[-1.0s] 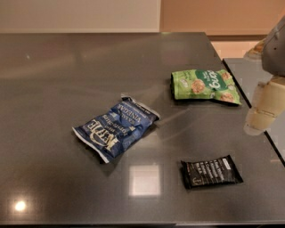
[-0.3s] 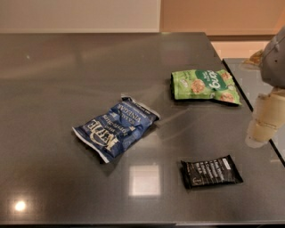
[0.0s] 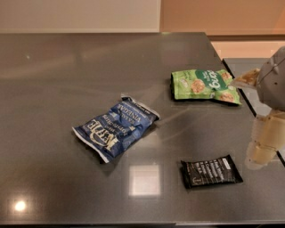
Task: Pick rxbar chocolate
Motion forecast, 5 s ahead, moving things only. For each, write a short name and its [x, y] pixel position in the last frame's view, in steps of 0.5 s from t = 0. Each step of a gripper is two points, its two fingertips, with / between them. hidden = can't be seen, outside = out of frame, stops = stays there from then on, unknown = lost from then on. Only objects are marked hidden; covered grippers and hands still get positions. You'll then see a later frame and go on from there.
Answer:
black chocolate RXBAR: [212, 172] [212, 172] [212, 172] [212, 172] [212, 172] [212, 174] [214, 179] [215, 165] [220, 153] [227, 139] [234, 128]
robot gripper: [231, 83]/[252, 167] [219, 108]/[244, 197] [208, 126]/[235, 216] [203, 131]/[229, 217] [200, 138]/[222, 213] [199, 149]/[215, 205] [202, 167]/[209, 194] [202, 154]/[208, 178] [206, 145]/[212, 165] [213, 133]/[217, 145] [220, 122]/[222, 126]

